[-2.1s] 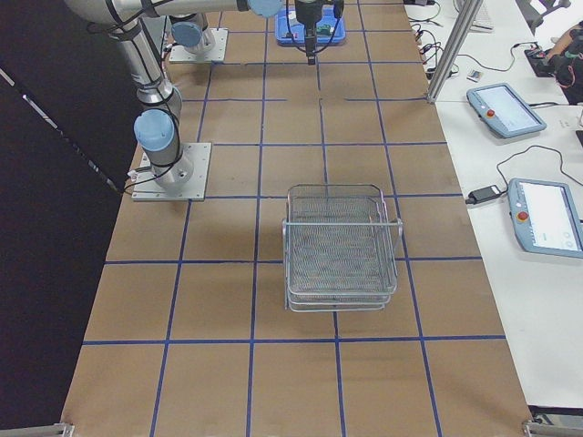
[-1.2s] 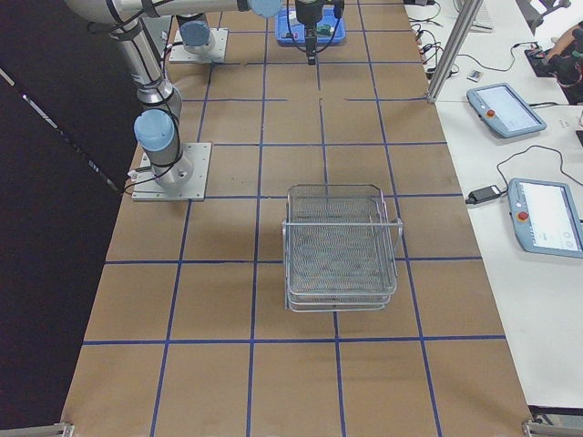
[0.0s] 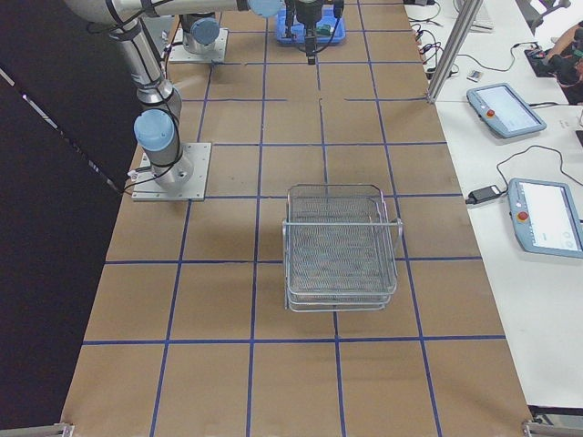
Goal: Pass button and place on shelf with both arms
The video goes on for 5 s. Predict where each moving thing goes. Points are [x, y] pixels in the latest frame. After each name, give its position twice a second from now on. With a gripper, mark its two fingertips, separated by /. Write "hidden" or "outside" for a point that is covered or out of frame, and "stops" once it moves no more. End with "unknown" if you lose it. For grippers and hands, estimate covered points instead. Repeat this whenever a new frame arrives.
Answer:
red push button: [289, 36] [289, 36] [289, 36] [289, 36] [289, 36] [288, 35] [288, 35] hidden hidden hidden [299, 26]
left gripper: [289, 32]/[289, 28] [289, 34]/[289, 31] [289, 36]/[289, 33] [289, 36]/[289, 33] [289, 36]/[289, 34] [288, 36]/[288, 33] [288, 36]/[288, 33] [289, 32]/[289, 29] [291, 26]/[291, 23] [293, 21]/[293, 18] [296, 24]/[296, 21]

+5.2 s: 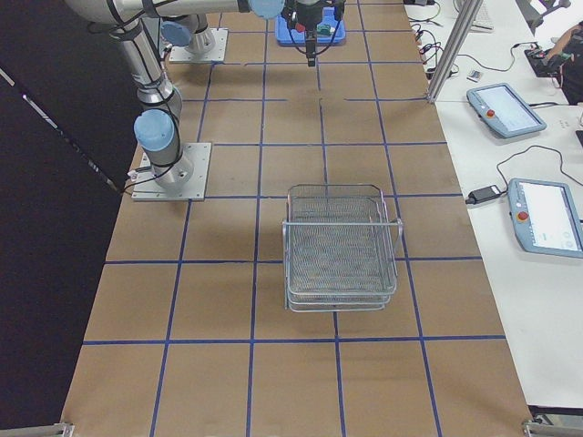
red push button: [299, 26] [289, 37] [280, 47] hidden hidden hidden hidden hidden hidden hidden hidden
left gripper: [297, 26]/[297, 23] [289, 38]/[289, 34] [282, 49]/[282, 44] [286, 47]/[286, 42] [291, 45]/[291, 41] [295, 44]/[295, 39] [295, 44]/[295, 39] [295, 44]/[295, 39] [295, 43]/[295, 38] [295, 43]/[295, 36] outside
right gripper: [312, 66]/[312, 63] [315, 80]/[317, 76] [318, 91]/[321, 88] [310, 75]/[315, 74] [301, 60]/[310, 59] [293, 45]/[304, 45] [293, 43]/[303, 43] [293, 42]/[302, 42] [294, 41]/[301, 41] [294, 40]/[301, 40] [303, 73]/[307, 71]

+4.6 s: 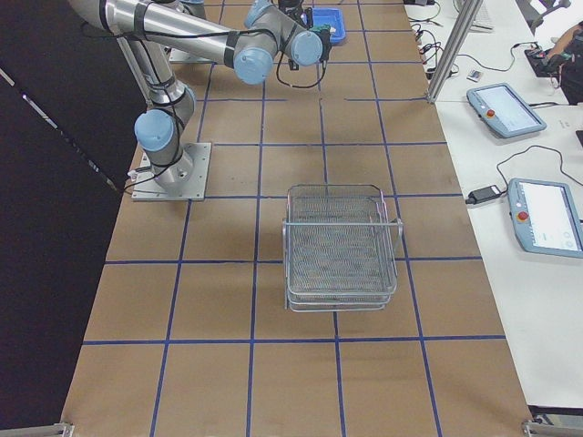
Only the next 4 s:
red push button: hidden hidden hidden [321, 148] [323, 189] [325, 196] stops
right gripper: [294, 40]/[301, 40] [304, 77]/[307, 75] [314, 113]/[314, 110] [322, 151]/[319, 146] [324, 192]/[321, 187] [326, 196]/[323, 190] [329, 193]/[325, 187] [327, 142]/[325, 136] [326, 86]/[324, 82]

